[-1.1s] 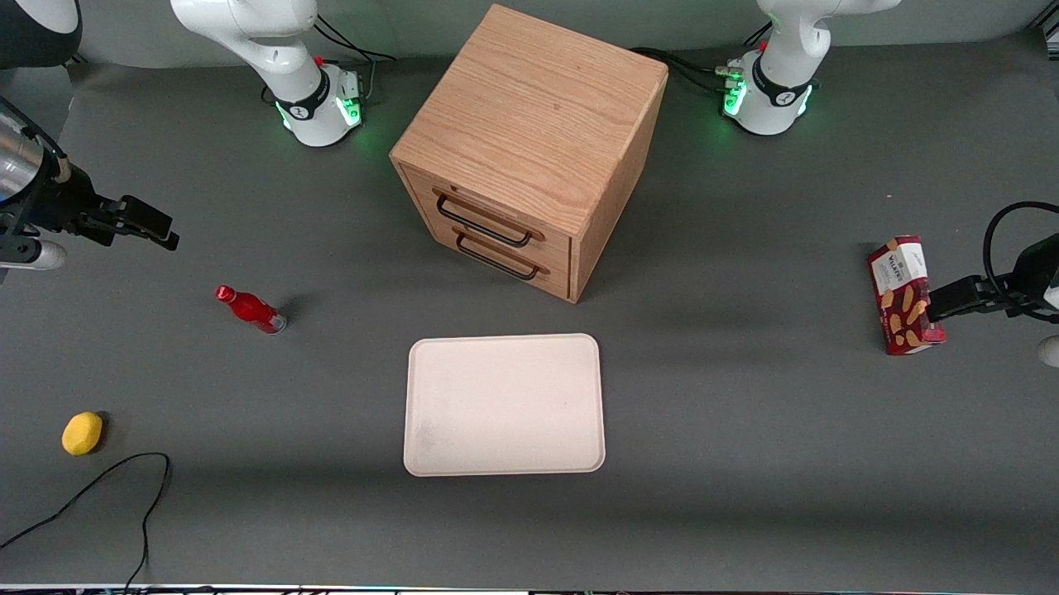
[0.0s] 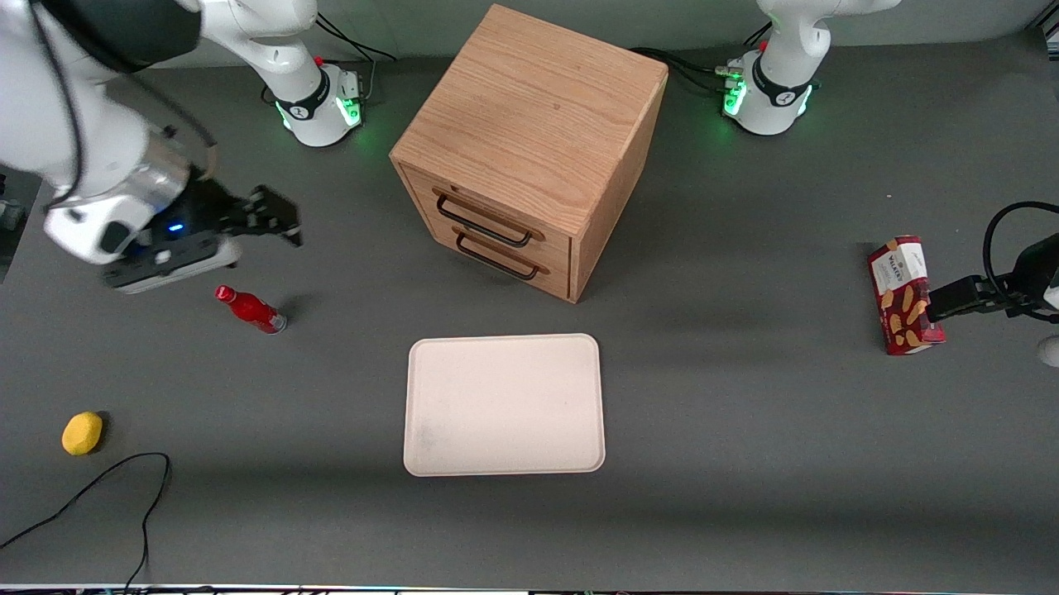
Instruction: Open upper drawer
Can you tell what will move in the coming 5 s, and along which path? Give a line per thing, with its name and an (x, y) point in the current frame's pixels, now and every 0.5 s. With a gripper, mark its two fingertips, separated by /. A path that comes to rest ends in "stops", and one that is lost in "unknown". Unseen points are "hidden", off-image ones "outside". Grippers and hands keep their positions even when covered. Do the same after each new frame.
upper wooden drawer with black handle: (523, 167) (523, 167) (523, 167) (523, 167) (523, 167) (516, 178) (488, 223) (473, 247) (459, 270) (450, 284) (450, 284)
gripper: (238, 261)/(299, 241) (370, 239)/(409, 189) (414, 259)/(442, 209) (443, 265)/(468, 217) (456, 271)/(480, 225) (453, 283)/(477, 238) (410, 342)/(442, 298) (365, 399)/(402, 356) (357, 411)/(395, 368) (323, 385)/(365, 338) (127, 304)/(190, 288)

